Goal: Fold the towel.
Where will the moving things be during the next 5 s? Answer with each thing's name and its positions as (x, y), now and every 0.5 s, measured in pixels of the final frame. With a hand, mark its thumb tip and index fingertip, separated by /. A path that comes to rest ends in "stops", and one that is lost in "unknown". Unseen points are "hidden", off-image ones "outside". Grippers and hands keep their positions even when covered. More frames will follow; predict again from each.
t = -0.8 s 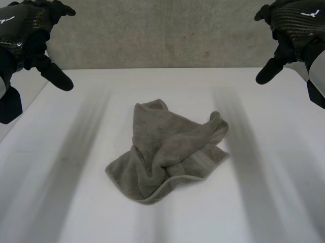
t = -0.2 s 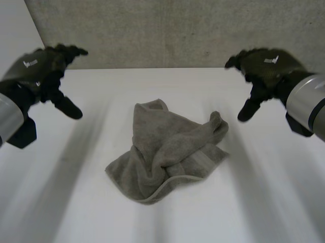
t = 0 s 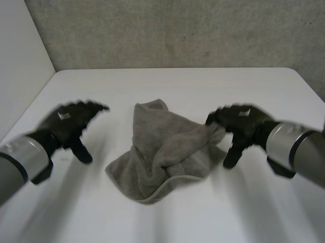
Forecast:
gray towel: (165, 151) (165, 151) (166, 149) (168, 145) (173, 141) (182, 145) (176, 72) (167, 58) (162, 124) (160, 138) (160, 138)
left hand: (89, 160)/(109, 108) (98, 194)/(120, 156) (103, 190)/(122, 156) (116, 174)/(129, 154) (122, 151)/(129, 140) (107, 128)/(115, 117) outside outside (113, 154)/(123, 140) (112, 163)/(123, 151) (112, 166)/(123, 153)
right hand: (227, 166)/(207, 123) (203, 191)/(191, 167) (197, 162)/(191, 153) (210, 149)/(206, 140) (227, 135)/(221, 125) (237, 131)/(225, 120) outside outside (228, 161)/(215, 128) (232, 156)/(210, 130) (222, 159)/(201, 144)

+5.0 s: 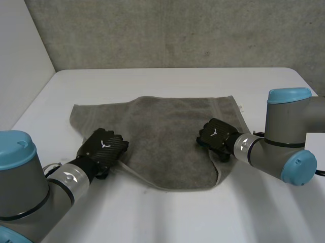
gray towel: (160, 138) (160, 138) (159, 132) (169, 129) (178, 124) (184, 115) (178, 60) (173, 90) (173, 149) (171, 148) (170, 143)
left hand: (112, 166)/(123, 153) (111, 165)/(122, 152) (110, 165)/(118, 153) (106, 158)/(115, 149) (78, 134)/(88, 121) (59, 102)/(70, 87) outside (90, 111)/(95, 102) (72, 171)/(83, 160) (88, 133)/(95, 122) (97, 124)/(114, 98)
right hand: (222, 159)/(201, 144) (218, 156)/(204, 146) (249, 129)/(242, 119) (291, 121)/(289, 112) (310, 109)/(306, 95) (319, 91)/(313, 74) outside (254, 116)/(245, 103) (290, 165)/(272, 149) (267, 136)/(257, 122) (256, 111)/(249, 89)

